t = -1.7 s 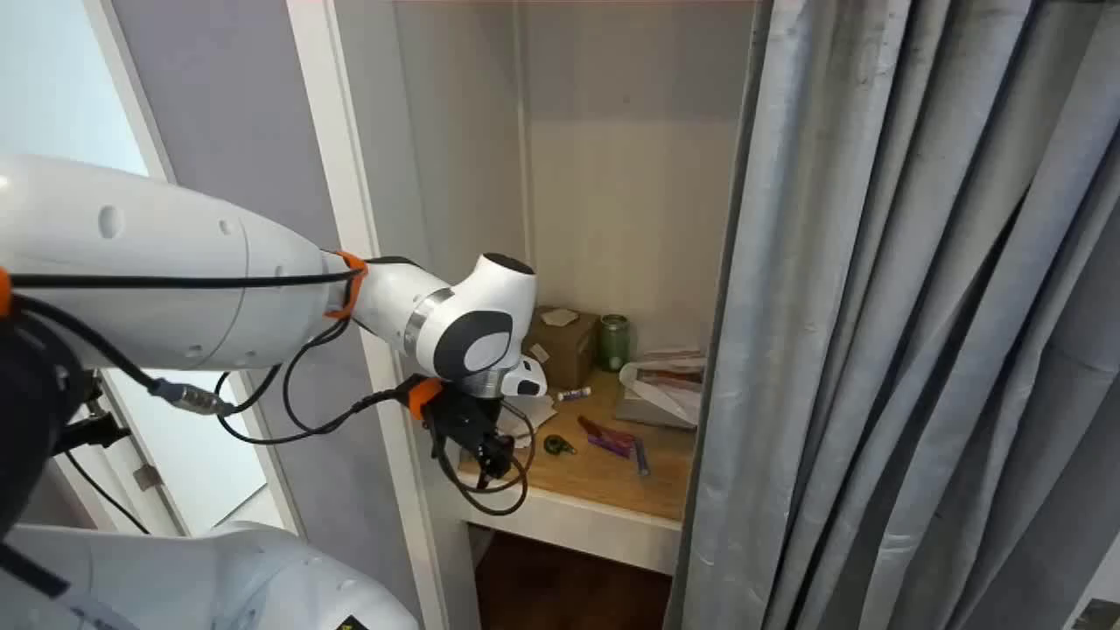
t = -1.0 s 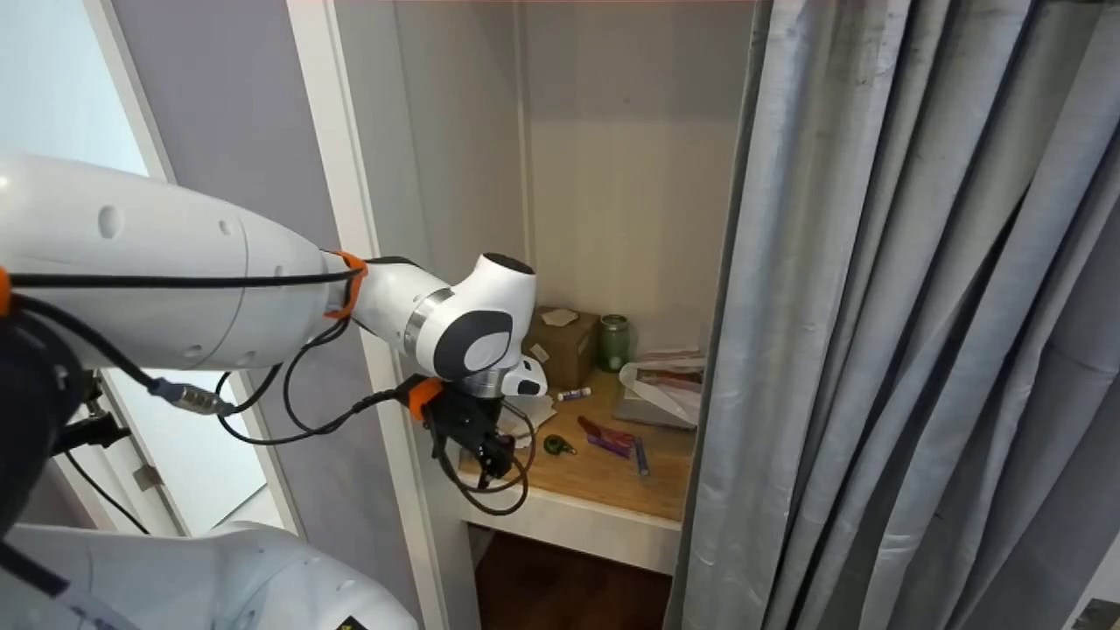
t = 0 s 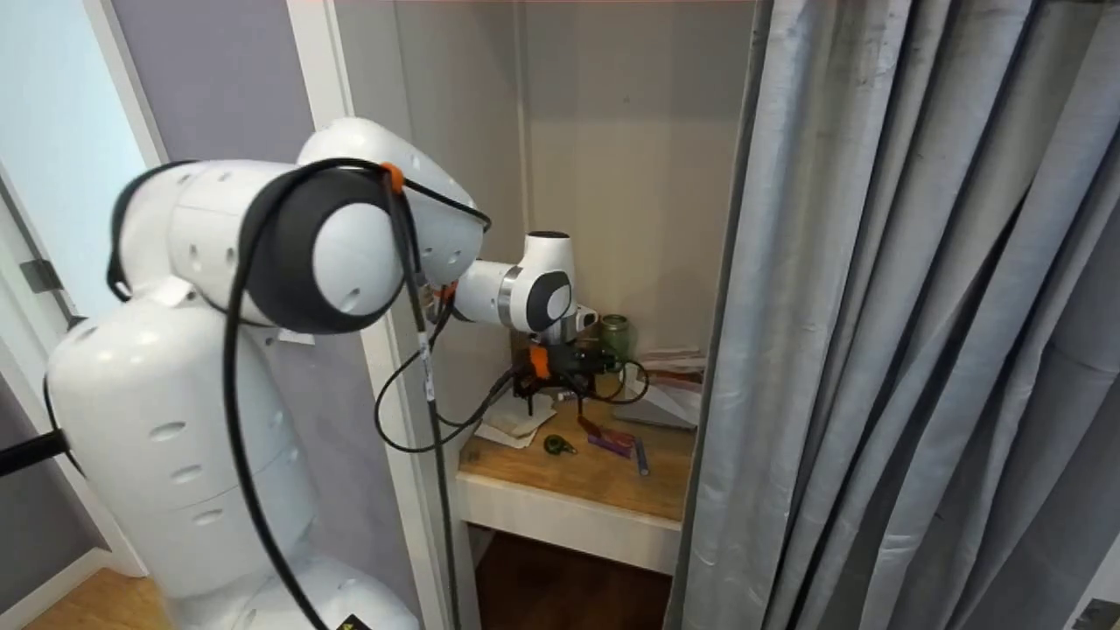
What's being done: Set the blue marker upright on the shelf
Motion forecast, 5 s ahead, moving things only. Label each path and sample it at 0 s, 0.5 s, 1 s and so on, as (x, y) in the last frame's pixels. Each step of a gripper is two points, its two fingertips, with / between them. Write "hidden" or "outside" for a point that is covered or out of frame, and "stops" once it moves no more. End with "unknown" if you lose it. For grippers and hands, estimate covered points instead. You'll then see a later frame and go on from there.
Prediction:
blue marker: (641, 459) (641, 459) (641, 459) (641, 459) (641, 459) (641, 459) (641, 459) (641, 459) (644, 459) (660, 456) (678, 438)
gripper: (581, 411)/(536, 413) (621, 420)/(579, 428) (627, 423)/(586, 431) (629, 428)/(589, 437) (641, 439)/(605, 452) (652, 438)/(622, 451) (651, 450)/(639, 455) (654, 453)/(639, 459) (652, 452)/(642, 457) (664, 455)/(657, 458) (686, 431)/(679, 432)

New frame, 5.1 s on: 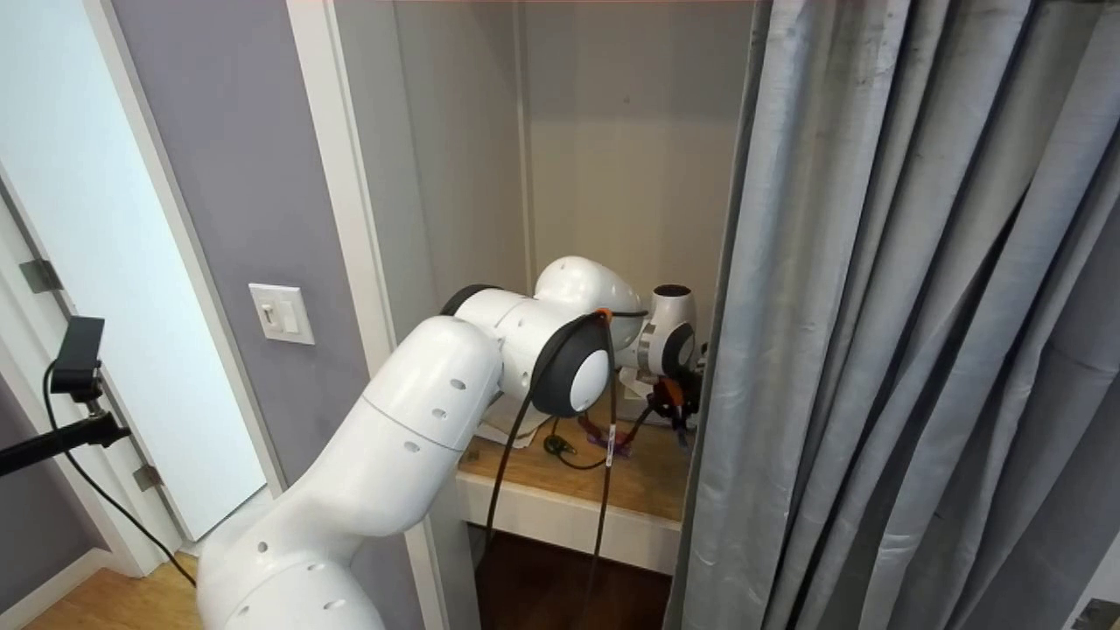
blue marker: (681, 432) hidden hidden hidden hidden hidden hidden (671, 405) stops
gripper: (685, 426)/(678, 427) (672, 411)/(664, 410) (671, 398)/(663, 397) (670, 400)/(662, 398) (668, 402)/(661, 400) (668, 409)/(661, 408) (675, 414)/(668, 412) (673, 416)/(666, 415) (675, 421)/(668, 420) stops

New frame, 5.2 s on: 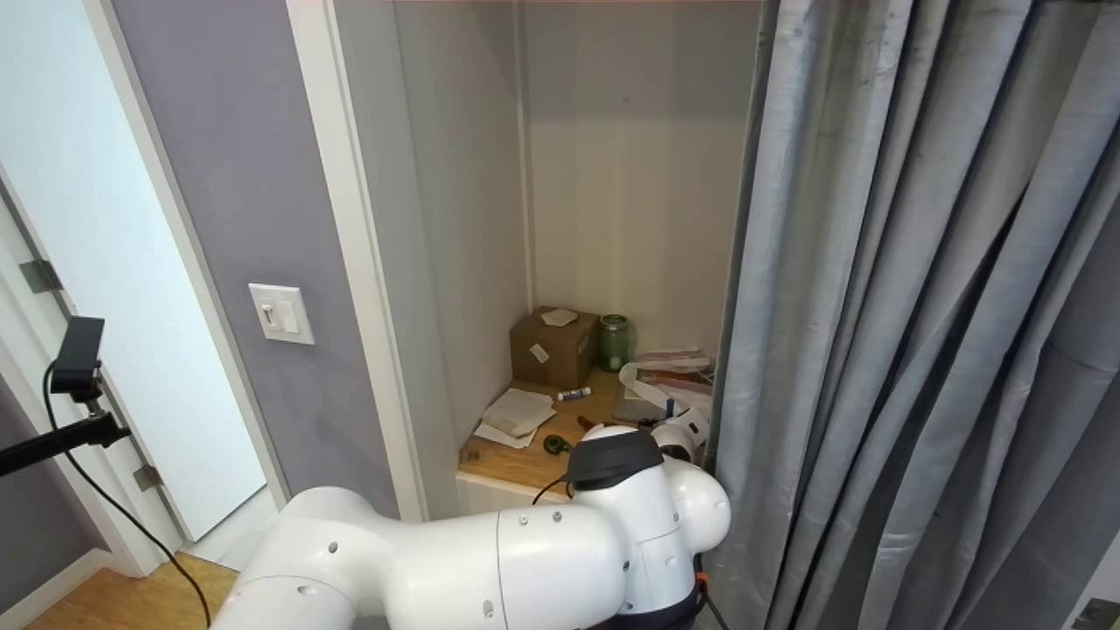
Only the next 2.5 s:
gripper: (682, 426)/(657, 422) (684, 427)/(655, 423) (690, 432)/(654, 428) (701, 439)/(664, 435) (690, 436)/(651, 430) (665, 423)/(624, 418)

